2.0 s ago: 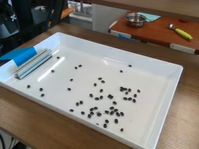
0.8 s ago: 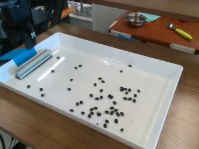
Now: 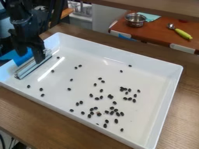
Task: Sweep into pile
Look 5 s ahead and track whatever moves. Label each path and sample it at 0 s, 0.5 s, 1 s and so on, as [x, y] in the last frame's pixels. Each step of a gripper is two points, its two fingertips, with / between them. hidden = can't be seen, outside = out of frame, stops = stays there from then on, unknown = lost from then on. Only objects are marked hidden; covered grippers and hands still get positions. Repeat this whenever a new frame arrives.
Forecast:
silver aluminum bar: [34, 64] [34, 64] [34, 64] [34, 66] [36, 69] [42, 72] [53, 79] [66, 87] [81, 94] [97, 102] [107, 102]
black beans: [99, 99] [99, 99] [99, 99] [99, 99] [99, 99] [100, 99] [101, 99] [102, 100] [104, 101] [108, 105] [111, 109]
black robot gripper: [22, 55]/[39, 63] [23, 59]/[39, 67] [19, 66]/[33, 74] [19, 72]/[26, 77] [22, 76]/[28, 81] [27, 81]/[34, 86] [38, 89]/[45, 95] [50, 97]/[58, 104] [65, 104]/[73, 110] [82, 113]/[90, 120] [92, 115]/[101, 121]

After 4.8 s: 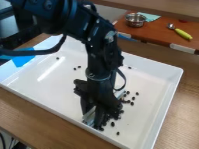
silver aluminum bar: [105, 107] [103, 93] [71, 67] [44, 47] [39, 52] [42, 55] [47, 58] [67, 63] [83, 70] [93, 72] [102, 73]
black robot gripper: [88, 119]/[97, 126] [88, 105]/[97, 111] [56, 76]/[64, 82] [30, 55]/[37, 59] [26, 59]/[33, 64] [30, 62]/[36, 67] [35, 65]/[42, 70] [55, 69]/[61, 74] [70, 76]/[77, 81] [80, 79]/[86, 84] [88, 80]/[94, 85]

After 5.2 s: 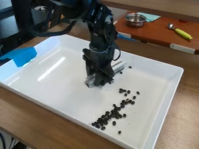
silver aluminum bar: [106, 74] [114, 80] [118, 91] [120, 104] [110, 100] [88, 57] [81, 54] [91, 62] [101, 69] [112, 73] [121, 80]
black beans: [113, 109] [113, 111] [111, 114] [113, 121] [114, 124] [114, 124] [114, 124] [115, 123] [115, 123] stops
black robot gripper: [91, 81]/[97, 86] [98, 87]/[103, 93] [100, 96]/[105, 103] [101, 111]/[106, 118] [91, 106]/[96, 112] [69, 64]/[74, 69] [65, 60]/[70, 65] [76, 67]/[82, 72] [87, 74]/[93, 79] [97, 78]/[103, 83] [105, 85]/[110, 91]

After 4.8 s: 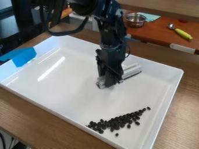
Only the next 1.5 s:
silver aluminum bar: [119, 76] [123, 86] [121, 102] [117, 108]
black robot gripper: [104, 82]/[109, 87] [107, 90]/[111, 96] [101, 105]/[104, 112] [95, 110]/[96, 118]

